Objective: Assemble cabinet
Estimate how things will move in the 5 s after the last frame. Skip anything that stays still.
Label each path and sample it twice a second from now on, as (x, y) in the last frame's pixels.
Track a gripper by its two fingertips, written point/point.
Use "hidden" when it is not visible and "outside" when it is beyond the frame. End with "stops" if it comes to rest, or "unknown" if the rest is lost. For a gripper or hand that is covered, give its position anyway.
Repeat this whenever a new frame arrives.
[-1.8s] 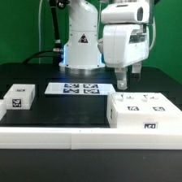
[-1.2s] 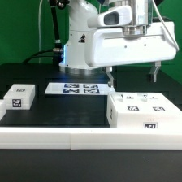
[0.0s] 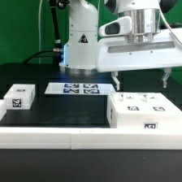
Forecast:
white cabinet body with doors: (143, 111) (143, 111) (143, 111) (143, 111) (143, 111) (143, 111) (142, 111) (142, 109) (143, 103) (144, 99) (144, 95)
gripper: (123, 91)/(159, 88) (126, 91)/(161, 89) (117, 100)/(152, 98) (118, 100)/(152, 99) (115, 111)/(149, 110) (115, 111)/(146, 110) (125, 111)/(136, 111) (126, 111)/(135, 111) (130, 90)/(139, 90) (130, 83)/(140, 82) (130, 79)/(139, 79)

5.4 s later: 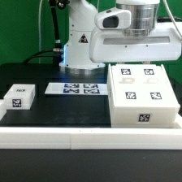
white cabinet body with doors: (142, 96) (142, 91) (140, 91) (140, 86) (130, 88) (125, 91) stops
gripper: (128, 79)/(137, 79) (131, 69)/(140, 69) (130, 68)/(139, 68) (134, 59)/(144, 60) (133, 53)/(142, 54) (134, 55)/(142, 55) (121, 55)/(153, 57) (114, 61)/(148, 65) (114, 62)/(148, 66) (108, 66)/(140, 70) (100, 67)/(132, 71)

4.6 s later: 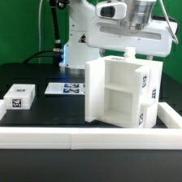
white cabinet top block: (20, 96) (20, 96) (20, 96) (20, 96) (20, 96) (20, 96) (21, 96) (23, 96) (38, 84) (60, 64) (71, 54)
gripper: (108, 66)/(139, 70) (92, 68)/(123, 71) (45, 76)/(78, 77) (24, 77)/(58, 77) (0, 85)/(34, 84) (3, 90)/(36, 90) (6, 94)/(34, 94) (9, 94)/(32, 94) (19, 78)/(42, 77) (53, 51)/(78, 52) (55, 53)/(80, 53)

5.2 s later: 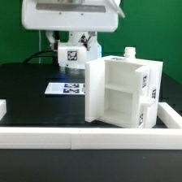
white cabinet top block: (72, 53) (106, 38) (117, 39) (125, 40) (133, 44) (134, 46) (133, 47) (134, 45) stops
gripper: (60, 48)/(84, 48) (89, 34)/(116, 35) (103, 36)/(130, 37) (109, 36)/(136, 38) (118, 38)/(145, 40) (117, 42)/(144, 44) (117, 42)/(144, 44) (113, 42)/(148, 45) (114, 41)/(153, 42) (114, 41)/(153, 42) (119, 42)/(147, 42)

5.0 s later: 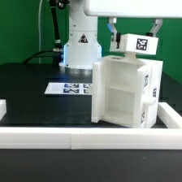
white cabinet body with doors: (127, 91) (128, 91) (129, 91) (133, 92) (138, 92) (141, 92) (142, 92) (144, 92) stops
white cabinet top block: (134, 44) (134, 45) (133, 45) (139, 46) (147, 47) (153, 48) (153, 48) (155, 47) stops
gripper: (119, 42)/(147, 42) (120, 42)/(147, 42) (122, 42)/(149, 42) (128, 42)/(149, 42) (139, 43)/(149, 43) (149, 43)/(149, 44) (154, 42)/(150, 44) (156, 35)/(154, 36) (155, 34)/(163, 35) (145, 33)/(177, 31) (141, 34)/outside

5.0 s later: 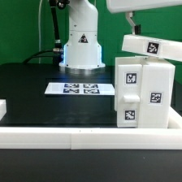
white cabinet body with doors: (144, 92) (144, 92) (144, 92) (143, 92) (143, 92) (143, 92) (143, 92) (143, 92) (144, 92) (146, 93) (147, 93)
gripper: (141, 34)/outside (142, 38)/(177, 33) (149, 41)/(166, 33) (149, 49)/(159, 40) (150, 48)/(158, 41) (146, 47)/(161, 42) (142, 46)/(168, 43) (141, 45)/(170, 44) (145, 45)/(168, 46) (153, 45)/(165, 47) (158, 44)/(166, 46)

